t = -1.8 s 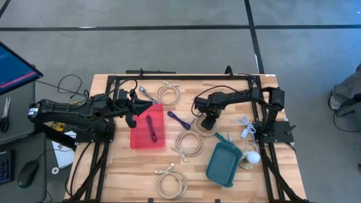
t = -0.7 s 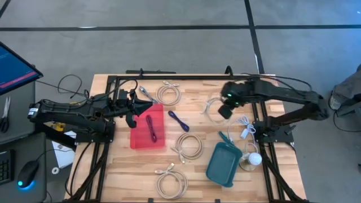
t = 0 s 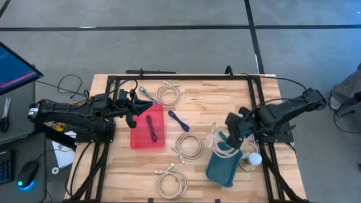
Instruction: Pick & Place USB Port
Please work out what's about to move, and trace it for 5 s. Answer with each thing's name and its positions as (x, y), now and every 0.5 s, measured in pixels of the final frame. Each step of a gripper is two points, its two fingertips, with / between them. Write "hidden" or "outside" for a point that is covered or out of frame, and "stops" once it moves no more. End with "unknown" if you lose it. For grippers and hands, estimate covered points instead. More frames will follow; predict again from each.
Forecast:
coiled beige cable: (225, 142) (223, 150) (220, 159) (219, 161) (218, 163) (213, 165) (209, 164) (206, 169) stops
teal tray: (224, 164) (223, 164) (223, 164) (221, 164) (220, 164) (217, 163) (215, 161) (212, 167) (210, 170) stops
robot's right gripper: (230, 130)/(230, 130) (228, 144)/(228, 144) (225, 147)/(225, 146) (225, 150)/(225, 149) (225, 151)/(225, 150) (217, 155)/(217, 155) (213, 153)/(214, 153) (216, 165)/(216, 161) (219, 159)/(219, 155) (226, 145)/(227, 141) (225, 135)/(228, 132)

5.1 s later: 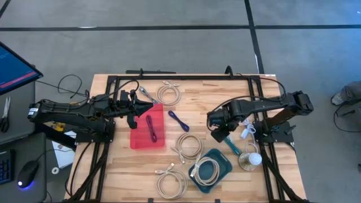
bundled teal cable: (230, 143) (230, 143) (230, 143) (230, 143) (230, 143) (230, 143) (230, 143) (228, 142) (226, 136) (217, 117) (203, 103)
robot's right gripper: (224, 133)/(227, 131) (222, 125)/(226, 123) (221, 136)/(227, 131) (222, 137)/(227, 133) (222, 140)/(227, 136) (223, 141)/(227, 138) (222, 141)/(225, 139) (223, 142)/(223, 142) (221, 130)/(221, 130) (214, 112)/(214, 112) (201, 95)/(201, 95)

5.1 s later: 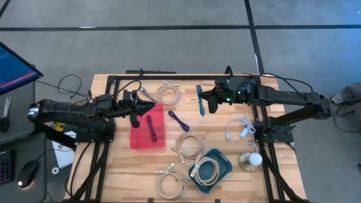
bundled teal cable: (200, 100) (184, 102) (169, 104) (164, 104) (160, 104) (156, 103) (149, 104) (145, 112) (142, 121) (143, 124) (146, 127)
robot's left gripper: (155, 103)/(156, 105) (160, 103)/(160, 107) (164, 105)/(163, 110) (163, 105)/(163, 109) (163, 107)/(163, 107) (161, 105)/(161, 105) (151, 106)/(151, 106) (145, 115)/(145, 115) (143, 124)/(143, 124) (142, 126)/(143, 127) (143, 126)/(145, 126)
robot's right gripper: (199, 95)/(199, 95) (182, 99)/(182, 99) (167, 99)/(167, 99) (157, 100)/(157, 99) (158, 99)/(158, 99) (168, 94)/(169, 91) (188, 81)/(190, 79) (198, 78)/(200, 76) stops

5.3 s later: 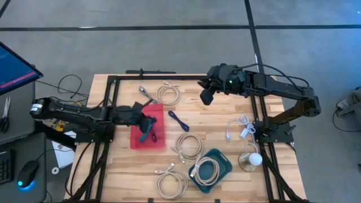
robot's left gripper: (157, 120)/(157, 121) (161, 113)/(161, 113) (154, 104)/(154, 104) (156, 99)/(156, 99) (157, 88)/(157, 88) (158, 85)/(159, 85) (168, 82)/(168, 82) (172, 84)/(172, 84) (172, 84)/(173, 85) (171, 89)/(174, 92) (174, 97)/(178, 99)
robot's right gripper: (198, 83)/(200, 80) (203, 89)/(204, 86) (216, 86)/(217, 83) (215, 95)/(216, 92) (222, 91)/(222, 88) (236, 79)/(237, 78) (239, 80)/(239, 80) stops

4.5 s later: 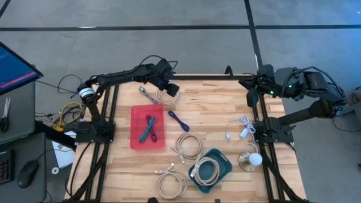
coiled beige cable: (168, 94) (168, 94) (168, 94) (169, 93) (173, 89) (177, 81) (176, 79) (178, 99) (178, 126) stops
robot's left gripper: (171, 89)/(174, 92) (174, 97)/(178, 99) (174, 99)/(178, 102) (176, 99)/(177, 100) (179, 97)/(179, 97) (177, 83)/(177, 83) (175, 85)/(175, 85) (176, 88)/(176, 88) (177, 99)/(177, 99) (178, 111)/(177, 115) (173, 120)/(173, 125)
robot's right gripper: (239, 81)/(239, 81) (240, 82)/(240, 82) (240, 82)/(240, 82) (240, 82)/(240, 82) (240, 82)/(240, 82) (241, 82)/(241, 82) (230, 90)/(230, 90) (215, 88)/(217, 86) (218, 89)/(221, 85) (222, 86)/(225, 84) (226, 84)/(229, 81)

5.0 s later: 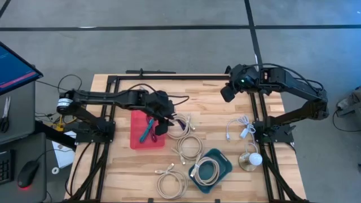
coiled beige cable: (178, 126) (178, 126) (178, 126) (178, 126) (177, 126) (176, 120) (179, 106) (188, 118) (197, 138) (205, 157) (211, 165)
robot's left gripper: (173, 120)/(173, 125) (175, 129)/(175, 134) (174, 132)/(174, 137) (174, 133)/(174, 138) (174, 136)/(174, 137) (177, 127)/(177, 128) (176, 117)/(176, 117) (188, 132)/(188, 132) (200, 148)/(200, 148) (204, 169)/(204, 169) (210, 176)/(211, 176)
robot's right gripper: (226, 84)/(229, 81) (227, 82)/(230, 80) (227, 82)/(230, 80) (227, 82)/(230, 80) (227, 81)/(230, 79) (229, 79)/(232, 77) (236, 73)/(240, 71) (246, 67)/(250, 65) (249, 66)/(253, 64) (245, 66)/(249, 64) (243, 65)/(247, 63)

